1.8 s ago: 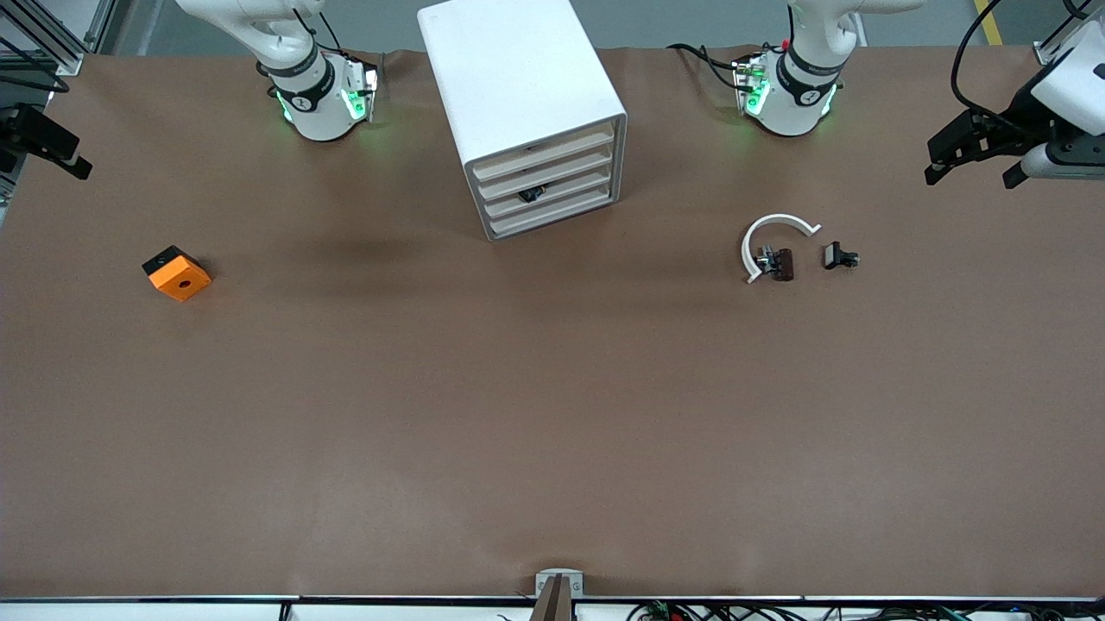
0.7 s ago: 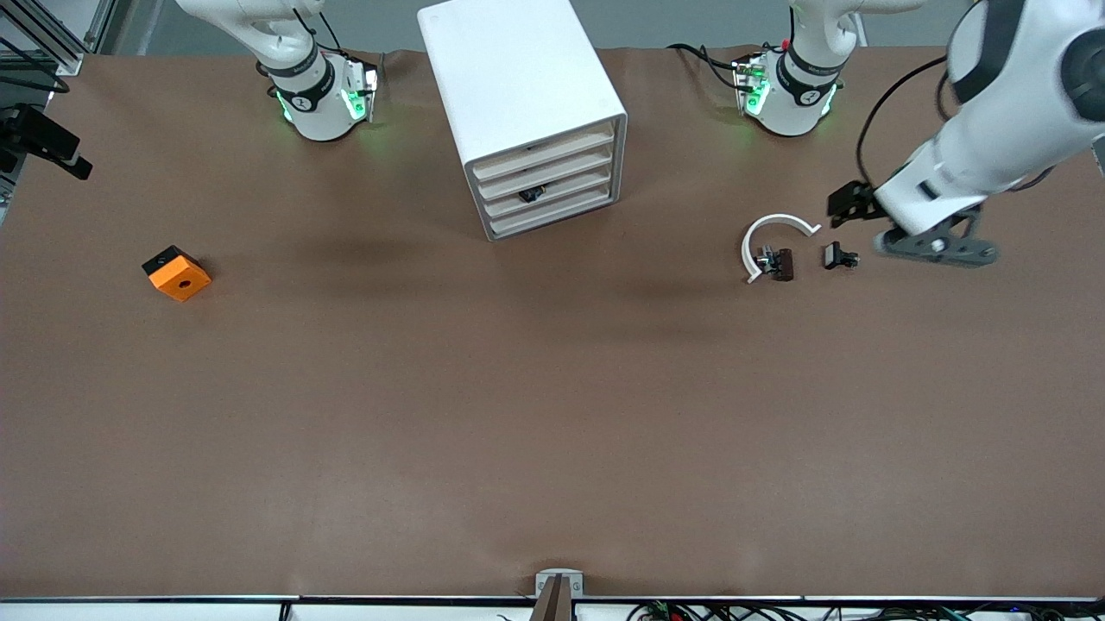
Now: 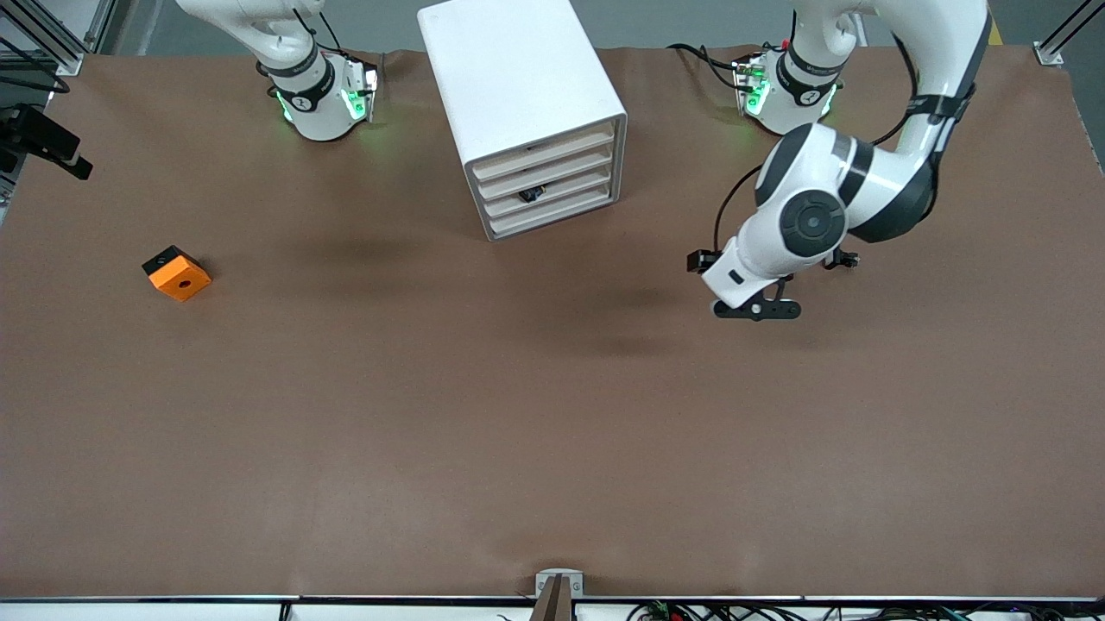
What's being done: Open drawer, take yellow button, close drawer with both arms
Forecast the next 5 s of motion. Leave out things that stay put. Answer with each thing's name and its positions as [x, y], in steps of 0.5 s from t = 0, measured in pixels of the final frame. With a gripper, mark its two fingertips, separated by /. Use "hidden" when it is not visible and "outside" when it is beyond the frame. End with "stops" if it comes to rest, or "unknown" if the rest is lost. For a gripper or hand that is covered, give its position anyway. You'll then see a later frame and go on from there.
white drawer: [527, 90] [527, 90] [527, 90] [527, 90] [527, 90] [527, 90] [527, 90] [527, 90] [529, 99] [538, 125] [549, 159]
yellow button with black body: hidden hidden hidden hidden hidden hidden hidden hidden hidden [552, 156] [564, 183]
robot's left gripper: [702, 267]/[753, 267] [658, 273]/[705, 258] [610, 266]/[644, 233] [592, 244]/[607, 204] [593, 202]/[603, 166] [585, 177]/[593, 149] [580, 151]/[585, 132] [574, 130]/[575, 125] [575, 131]/[576, 128] [592, 161]/[593, 158] [602, 188]/[602, 185]
robot's right gripper: [17, 167]/[87, 173] [17, 167]/[87, 173] [17, 167]/[87, 173] [17, 167]/[87, 173] [17, 167]/[87, 173] [17, 167]/[87, 173] [17, 167]/[87, 173] [9, 165]/[81, 172] [66, 218]/[132, 222] [109, 233]/[171, 245] [244, 217]/[299, 242]

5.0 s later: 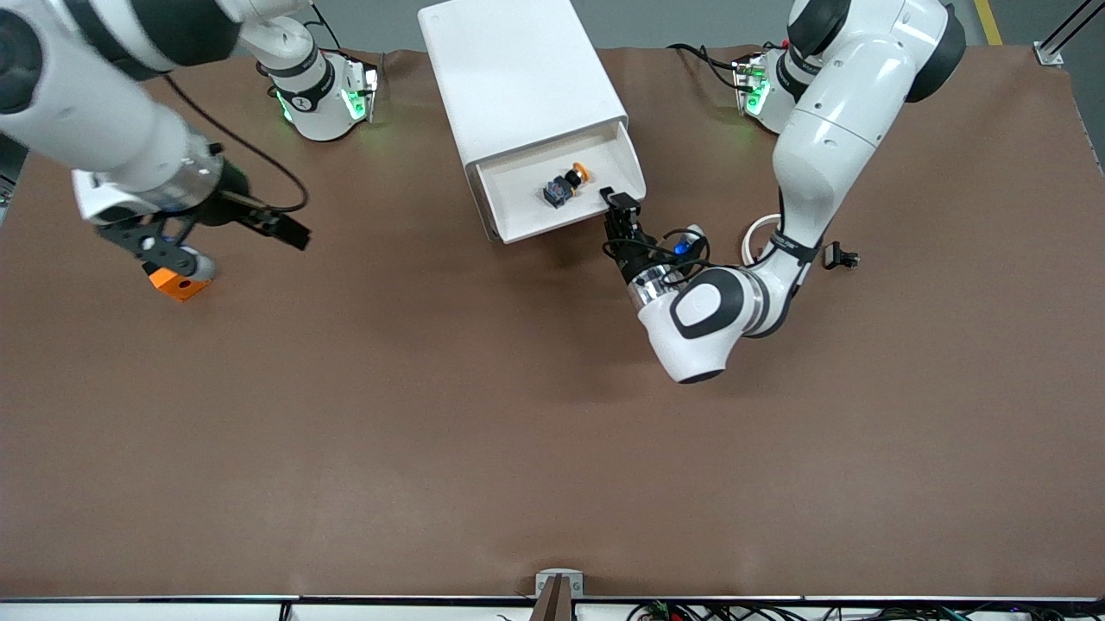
white drawer: [549, 160] [553, 172] [557, 184] stops
yellow button with black body: [565, 185] [568, 197] [571, 209] [572, 212] [572, 212] [572, 212] [568, 213] [518, 229] [349, 289] [227, 346] [225, 347]
robot's left gripper: [602, 189]/[603, 186] [608, 215]/[609, 211] [604, 229]/[608, 212] [605, 240]/[613, 208] [606, 243]/[614, 211] [616, 259]/[627, 224] [616, 258]/[639, 214] [617, 238]/[660, 202] [614, 273]/[664, 250] [602, 319]/[652, 298] [574, 308]/[626, 293]
robot's right gripper: [250, 217]/[304, 242] [387, 206]/[434, 238] [479, 204]/[517, 240] [517, 198]/[552, 234] [537, 205]/[571, 239] [546, 201]/[580, 234] [561, 210]/[577, 225] [509, 228]/[529, 244] [336, 298]/[361, 306] [218, 354]/[242, 357] [199, 362]/[221, 363]

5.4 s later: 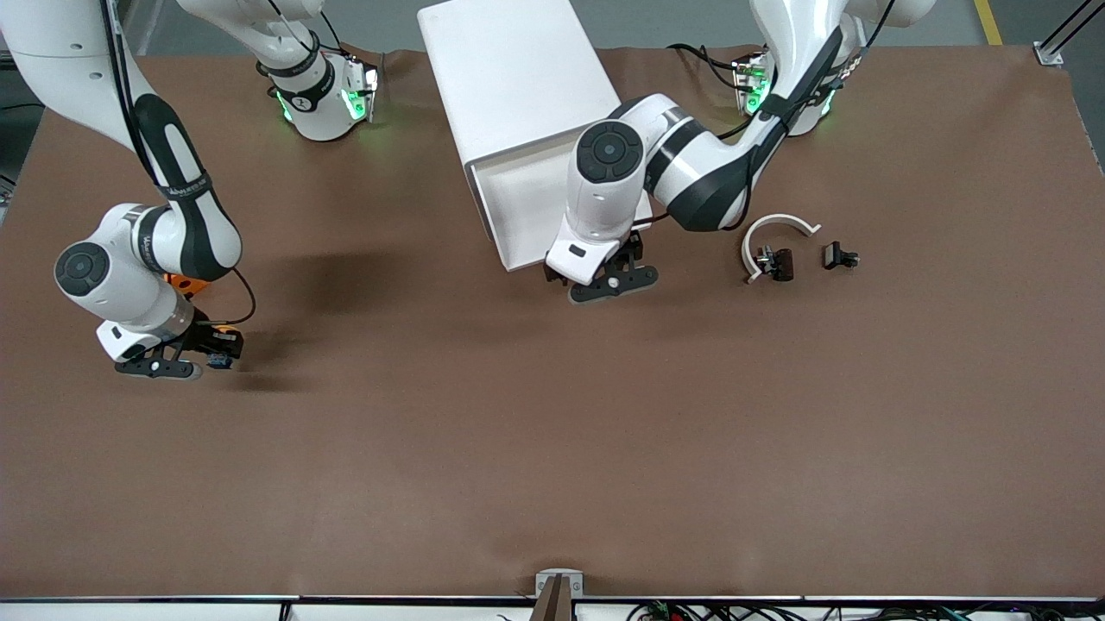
white drawer: [558, 188] [553, 176] [542, 142] [532, 109] [528, 93] stops
robot's left gripper: [565, 280]/[614, 267] [548, 257]/[596, 242] [534, 227]/[581, 211] [528, 200]/[573, 181] [524, 192]/[567, 170] [521, 185]/[562, 160] [526, 182]/[566, 155] [523, 190]/[563, 163] [572, 268]/[612, 238] [635, 298]/[680, 272] [718, 281]/[774, 269]
robot's right gripper: [213, 352]/[233, 354] [214, 351]/[234, 352] [208, 349]/[245, 353] [169, 337]/[217, 339] [77, 294]/[137, 296] [23, 289]/[91, 291] [17, 263]/[87, 264] outside/[51, 226] outside/[53, 195] outside/[66, 176] [8, 173]/[80, 171]

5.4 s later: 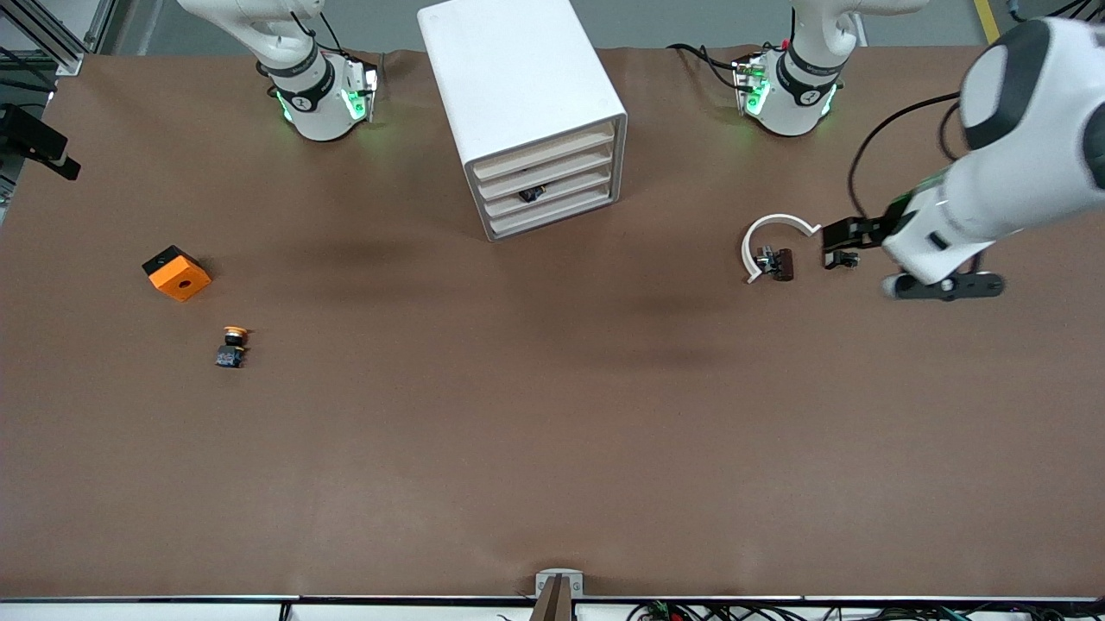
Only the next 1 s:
robot's left gripper: [825, 247]/[885, 246] [932, 232]/[997, 234] [943, 229]/[1013, 232]

